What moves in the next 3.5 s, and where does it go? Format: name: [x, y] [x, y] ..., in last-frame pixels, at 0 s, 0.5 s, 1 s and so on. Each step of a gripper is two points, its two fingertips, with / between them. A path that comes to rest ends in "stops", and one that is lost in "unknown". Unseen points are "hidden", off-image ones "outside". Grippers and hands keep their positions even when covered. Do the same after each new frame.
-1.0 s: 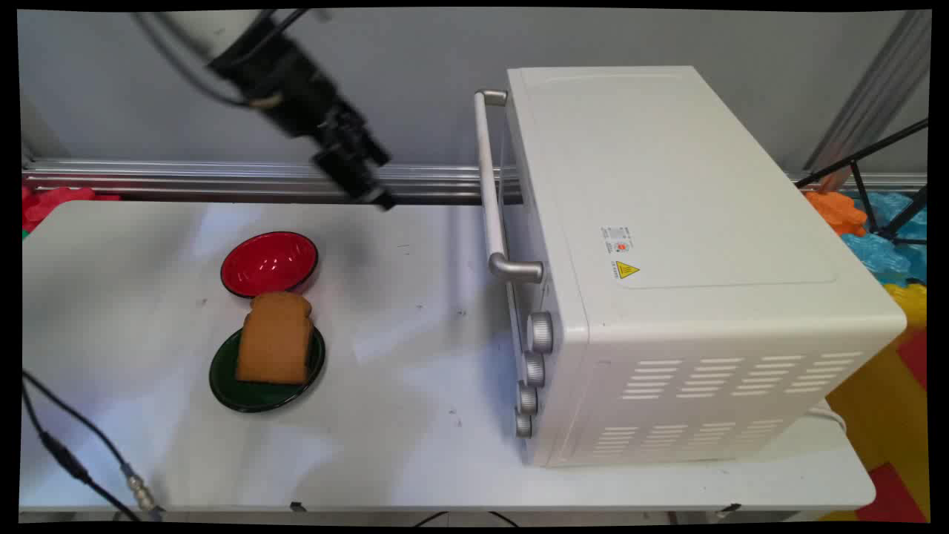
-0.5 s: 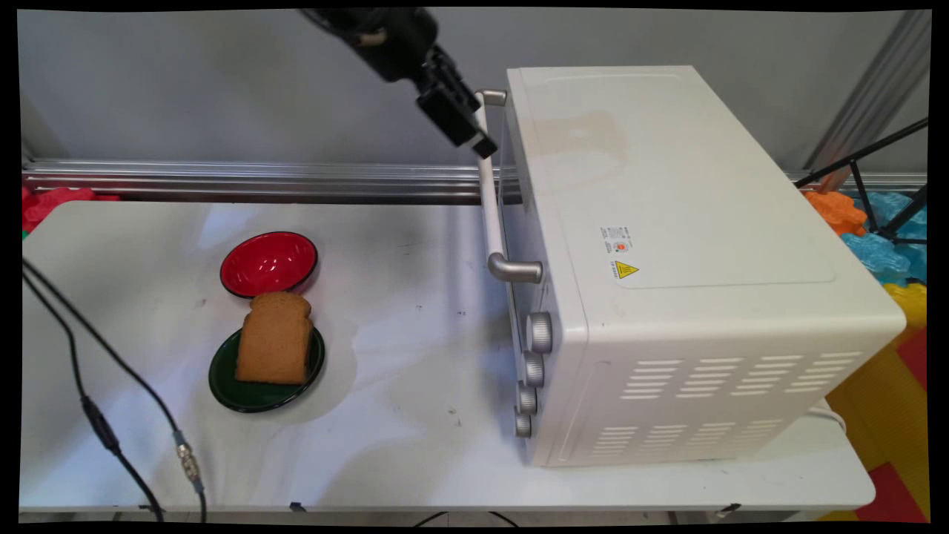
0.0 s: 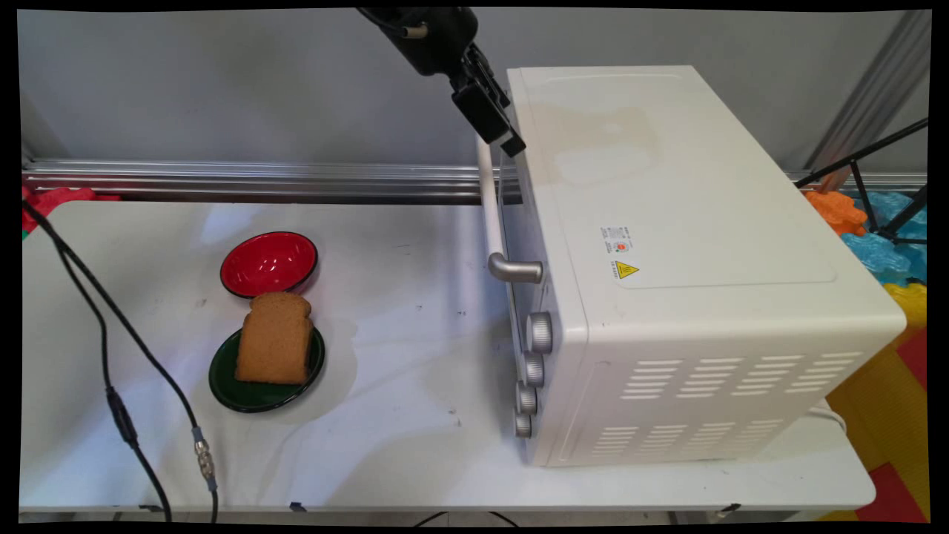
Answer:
white toaster oven door: [515, 234] [515, 234] [515, 234] [512, 235] [509, 236] [498, 237] [478, 242] [456, 251]
black robot gripper: [516, 151]/[506, 105] [515, 154]/[511, 125] [507, 152]/[504, 140] [502, 164]/[499, 155] [498, 179]/[496, 170] [480, 193]/[479, 184] [448, 207]/[446, 197] [414, 226]/[414, 215]

